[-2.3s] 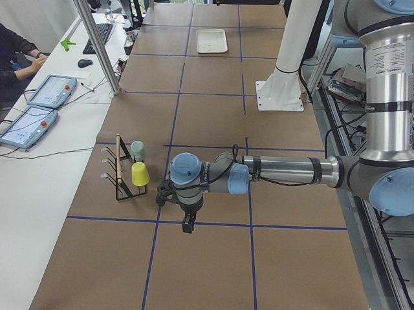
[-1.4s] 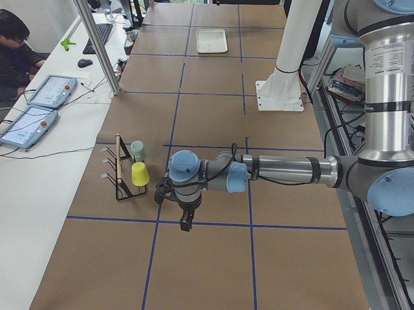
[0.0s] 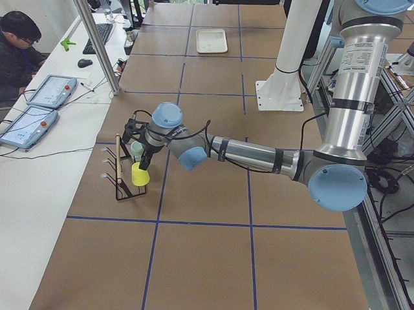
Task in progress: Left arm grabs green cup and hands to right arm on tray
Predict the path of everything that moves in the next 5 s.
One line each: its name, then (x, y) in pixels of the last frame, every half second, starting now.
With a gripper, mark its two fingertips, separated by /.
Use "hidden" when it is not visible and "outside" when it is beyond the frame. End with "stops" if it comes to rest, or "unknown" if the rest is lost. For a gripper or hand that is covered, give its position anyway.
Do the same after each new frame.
robot's left gripper: (143, 168)/(149, 148) (137, 150)/(140, 133) (136, 147)/(137, 131) (137, 151)/(138, 134) (137, 152)/(138, 136) (138, 154)/(140, 138) (139, 156)/(140, 140) (138, 154)/(139, 139) stops

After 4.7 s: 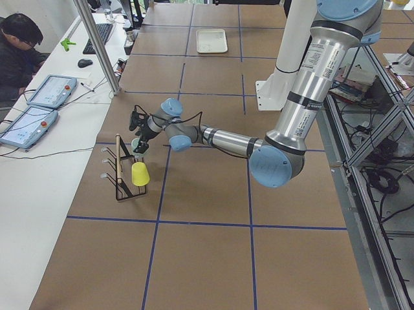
pale green cup: (139, 150) (139, 150) (140, 150) (140, 150) (140, 150) (140, 150) (140, 148) (140, 146) (141, 140) (143, 123) (151, 113)
robot's left gripper: (136, 152)/(137, 136) (136, 153)/(138, 138) (136, 154)/(138, 139) (136, 154)/(139, 139) (136, 155)/(139, 140) (135, 155)/(139, 141) (135, 153)/(138, 143) (135, 151)/(138, 140) (137, 142)/(140, 131) (138, 125)/(140, 115) (148, 120)/(148, 109)

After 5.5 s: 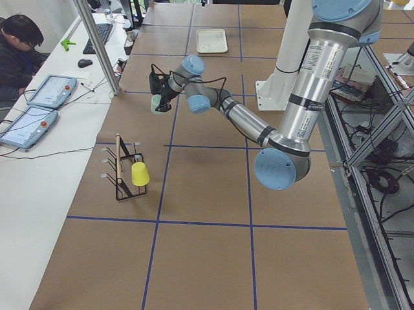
pale green cup: (158, 105) (165, 93) (178, 80) (192, 66) (207, 53) (208, 52) (210, 50) stops
robot's left gripper: (157, 111)/(155, 99) (167, 95)/(164, 83) (181, 79)/(177, 67) (194, 68)/(190, 56) (203, 62)/(200, 50) (207, 58)/(204, 47) (208, 56)/(204, 45) stops
robot's right gripper: (203, 6)/(202, 3) (197, 14)/(198, 15) (199, 17)/(200, 23) (211, 20)/(210, 33) (215, 22)/(215, 38) (210, 28)/(211, 43) (207, 30)/(209, 46) stops

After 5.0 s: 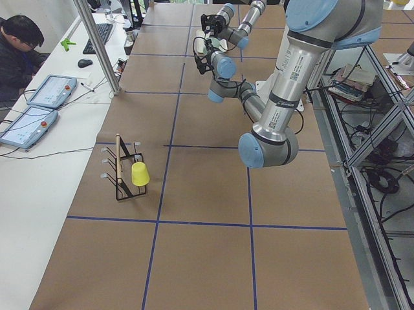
pale green cup: (212, 48) (212, 48) (212, 48) (212, 48) (212, 48) (212, 48) (213, 47) (213, 47) (208, 51) (204, 45) (199, 37)
robot's left gripper: (210, 55)/(206, 43) (210, 55)/(206, 43) (210, 55)/(206, 43) (209, 55)/(206, 44) (209, 56)/(205, 44) (209, 56)/(206, 45) (210, 60)/(204, 44) (206, 62)/(201, 46) (192, 74)/(187, 58) (179, 104)/(177, 87) (164, 134)/(166, 118)
robot's right gripper: (205, 32)/(207, 43) (205, 35)/(206, 42) (206, 36)/(207, 43) (207, 36)/(208, 44) (208, 37)/(209, 44) (209, 39)/(209, 43) (209, 40)/(209, 41) (210, 40)/(210, 41) (208, 45)/(208, 45) (195, 50)/(195, 51) (189, 42)/(189, 42)

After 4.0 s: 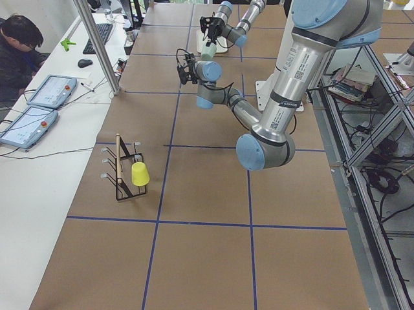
pale green cup: (208, 52) (204, 44) (199, 37) (195, 30) (201, 23) (207, 17) (210, 22) (210, 29) (210, 31) (210, 33) (210, 35)
robot's left gripper: (191, 75)/(186, 59) (178, 105)/(177, 89) (163, 135)/(166, 119) (154, 167)/(163, 151) (162, 197)/(171, 178) (188, 220)/(194, 198) (194, 223)/(199, 200) stops
robot's right gripper: (208, 45)/(208, 45) (194, 50)/(194, 50) (189, 42)/(189, 42) (194, 29)/(194, 29) (202, 21)/(202, 21) (208, 19)/(208, 19) (209, 23)/(209, 22) (210, 31)/(210, 31) (210, 36)/(210, 35) (208, 38)/(207, 33) (207, 28)/(206, 22)

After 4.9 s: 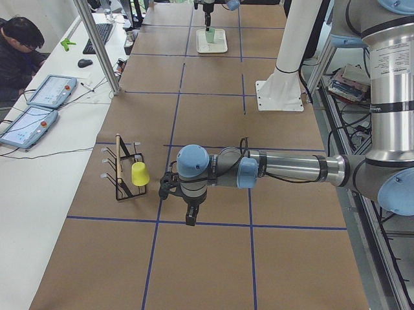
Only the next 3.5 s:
robot's left gripper: (193, 221)/(198, 198) (193, 222)/(198, 199) (194, 224)/(199, 201) (197, 227)/(202, 204) stops
robot's right gripper: (207, 31)/(206, 26) (210, 13)/(208, 8) outside outside outside stops

